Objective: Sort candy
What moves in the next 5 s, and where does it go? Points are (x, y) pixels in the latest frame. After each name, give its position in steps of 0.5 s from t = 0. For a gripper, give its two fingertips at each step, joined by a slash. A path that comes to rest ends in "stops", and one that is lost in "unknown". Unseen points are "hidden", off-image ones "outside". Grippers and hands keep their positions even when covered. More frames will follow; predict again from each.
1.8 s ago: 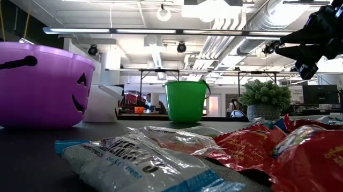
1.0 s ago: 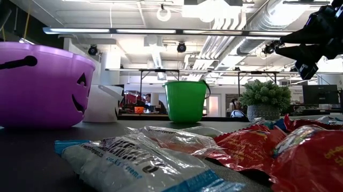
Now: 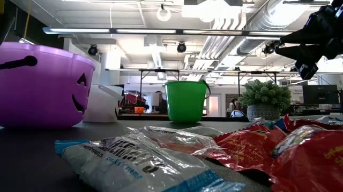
left gripper: outside outside outside (81, 32)/(90, 28) (111, 23)/(122, 12) (129, 67)/(137, 54) (152, 86)/(163, 66) (170, 99)/(186, 72) (177, 128)/(196, 127) (184, 135)/(198, 137) (185, 135)/(191, 137)

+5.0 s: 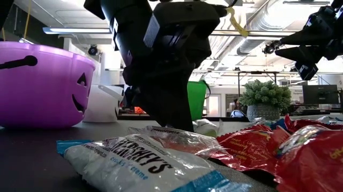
green candy in clear wrapper: (193, 129) (151, 52) (90, 22) (57, 29) hidden hidden hidden hidden hidden hidden hidden
orange candy in clear wrapper: (179, 142) (179, 142) (179, 142) (179, 142) (179, 142) (179, 142) (179, 142) (179, 142) (181, 142) (178, 141) (165, 139)
left gripper: (185, 135)/(191, 137) (143, 54)/(148, 55) (87, 23)/(91, 23) (58, 32)/(65, 30) (68, 37)/(79, 32) (86, 43)/(91, 42) (132, 78)/(137, 74) (169, 99)/(176, 94) (174, 131)/(189, 125) (167, 147)/(176, 138) (156, 150)/(160, 144)

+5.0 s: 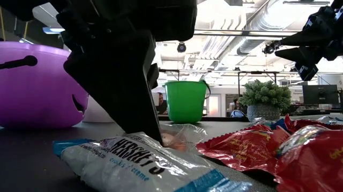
orange candy in clear wrapper: (165, 139) (150, 106) (111, 12) (58, 30) hidden hidden hidden hidden hidden hidden hidden
left gripper: (156, 150)/(160, 144) (143, 115)/(148, 112) (112, 17)/(115, 15) (58, 35)/(61, 34) (53, 58)/(61, 56) (87, 55)/(94, 55) (72, 38)/(83, 45) (62, 44)/(63, 35) (58, 81)/(66, 65) (79, 138)/(113, 116) (101, 184)/(153, 156)

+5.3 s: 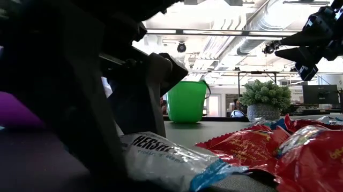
white and blue Hershey's packet: (154, 161) (154, 151) hidden hidden hidden (153, 19) (164, 38) (174, 67) hidden hidden hidden
left gripper: (119, 185)/(159, 156) (139, 176)/(155, 157) outside outside outside (154, 25)/(158, 23) (167, 43)/(170, 41) (175, 73)/(179, 71) (175, 78)/(180, 75) (183, 71)/(188, 64) (187, 63)/(193, 54)

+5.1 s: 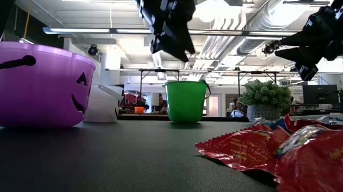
red Skittles packet: (258, 150) (258, 150) (258, 150) (269, 155) (274, 156) (273, 153) (279, 151) (283, 148) (282, 143) (267, 117) (234, 33)
red Skittles packet: (312, 160) (312, 160) (312, 160) (320, 166) (325, 170) (325, 170) (325, 170) (325, 169) (323, 164) (317, 164) (315, 164)
left gripper: (188, 62)/(193, 53) (210, 54)/(219, 38) (249, 109)/(265, 98) (257, 129)/(278, 127) (256, 140)/(277, 139) (254, 124)/(270, 122) (272, 139)/(284, 136) (276, 155)/(290, 150) (275, 153)/(284, 148) (255, 123)/(262, 119) (223, 40)/(229, 35)

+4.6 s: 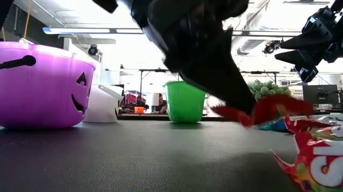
red Skittles packet: (264, 110) (224, 23) (173, 7) (146, 33) (118, 59) hidden hidden hidden hidden hidden hidden
left gripper: (250, 116)/(257, 111) (214, 29)/(219, 24) (168, 9)/(172, 7) (141, 34)/(145, 33) (115, 60)/(118, 58) (114, 64)/(118, 62) (120, 64)/(125, 60) (126, 63)/(131, 59) (168, 55)/(174, 46) (194, 54)/(206, 34) outside

